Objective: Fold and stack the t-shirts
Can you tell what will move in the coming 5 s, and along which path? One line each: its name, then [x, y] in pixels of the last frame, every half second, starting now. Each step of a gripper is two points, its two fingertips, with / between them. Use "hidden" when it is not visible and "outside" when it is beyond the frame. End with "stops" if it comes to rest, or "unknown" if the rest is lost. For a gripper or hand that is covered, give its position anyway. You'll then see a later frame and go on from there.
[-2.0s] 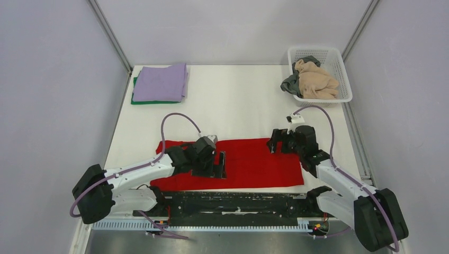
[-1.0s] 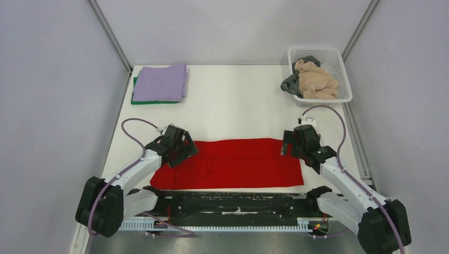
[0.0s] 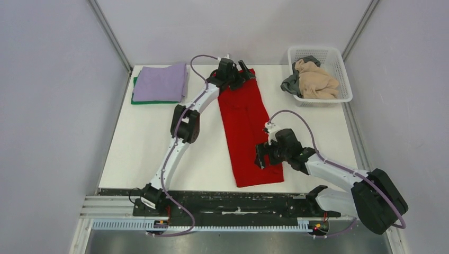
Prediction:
red t-shirt: [249, 129] [247, 127] [247, 126] [246, 125] [246, 125] [246, 125] [247, 128] [246, 133] [246, 127] [245, 117] [245, 112]
robot's left gripper: [242, 85]/[254, 77] [247, 80]/[256, 71] [247, 81]/[258, 74] [224, 107]/[241, 104] [217, 170]/[233, 171] [226, 178]/[234, 178] [230, 180]/[230, 180] [226, 187]/[226, 187] [232, 173]/[232, 173] [229, 133]/[229, 133] [226, 118]/[226, 118]
robot's right gripper: [255, 162]/[270, 155] [247, 180]/[258, 168] [246, 171]/[256, 157] [264, 166]/[282, 159] [265, 176]/[277, 172] [269, 176]/[273, 175] [271, 181]/[271, 181] [269, 186]/[269, 186] [266, 171]/[267, 171] [265, 141]/[265, 141] [262, 122]/[262, 122]

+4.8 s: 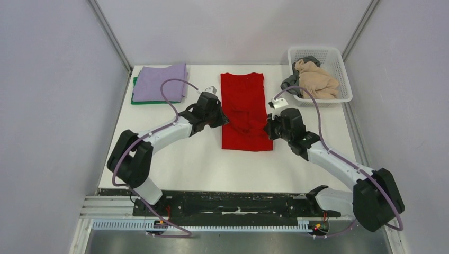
red t-shirt: [245, 113] [244, 110] [244, 109] [244, 109] [244, 109] [244, 110] [245, 110] [245, 111] [246, 111] [241, 123] [235, 138]
robot's left gripper: [228, 120]/[228, 120] [225, 113]/[225, 113] [219, 107]/[231, 103] [209, 116]/[225, 111] [209, 139]/[225, 135] [217, 141]/[230, 137] [220, 140]/[230, 137] [223, 141]/[230, 139] [223, 143]/[229, 141] [223, 150]/[223, 150] [215, 166]/[215, 166]
robot's right gripper: [264, 128]/[264, 128] [262, 116]/[262, 115] [262, 104]/[268, 103] [264, 116]/[280, 115] [267, 138]/[281, 139] [267, 141]/[272, 141] [268, 142]/[268, 142] [268, 143]/[268, 143] [269, 144]/[269, 144] [268, 151]/[268, 151] [265, 166]/[265, 166]

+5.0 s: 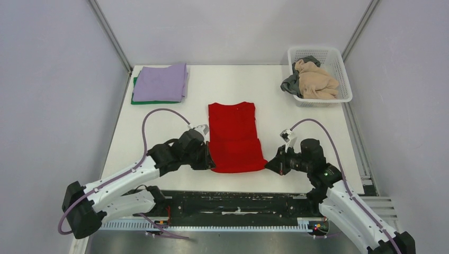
red t-shirt: [235, 139] [233, 129] [235, 124] [234, 123] [234, 122] [234, 122] [233, 123] [232, 143] [233, 146] [234, 146] [234, 141]
robot's left gripper: [215, 166]/[215, 166] [213, 142]/[213, 142] [211, 117]/[211, 117] [210, 110]/[210, 110] [205, 107]/[217, 101] [213, 103]/[227, 95] [214, 110]/[228, 101] [208, 129]/[223, 122] [196, 142]/[212, 135] [203, 149]/[218, 143] [218, 140]/[218, 140]
robot's right gripper: [265, 165]/[265, 165] [262, 136]/[262, 136] [261, 110]/[261, 110] [255, 102]/[255, 102] [248, 96]/[257, 96] [237, 112]/[249, 109] [238, 134]/[249, 132] [240, 151]/[252, 146] [231, 126]/[243, 121] [231, 126]/[242, 125] [235, 129]/[245, 127]

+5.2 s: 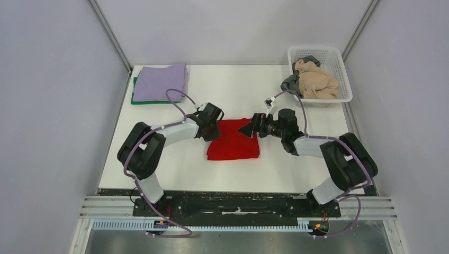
red t-shirt: [234, 140] [214, 118] [194, 96] [180, 80] [179, 77] [174, 73] [171, 78] [167, 81] [165, 82] stops
robot's left gripper: [216, 137]/[216, 137] [199, 109]/[199, 109] [183, 81]/[183, 81] [178, 68]/[178, 68] [176, 65]/[176, 65] [172, 59]/[172, 59] [166, 64]/[166, 64] [156, 70]/[156, 70] [147, 73]/[152, 74] [136, 71]/[154, 72] [164, 73]/[183, 68]
robot's right gripper: [239, 130]/[250, 127] [265, 127]/[282, 124] [276, 127]/[296, 125] [278, 129]/[298, 128] [278, 129]/[299, 128] [280, 128]/[300, 128] [283, 129]/[304, 129] [287, 132]/[308, 133] stops

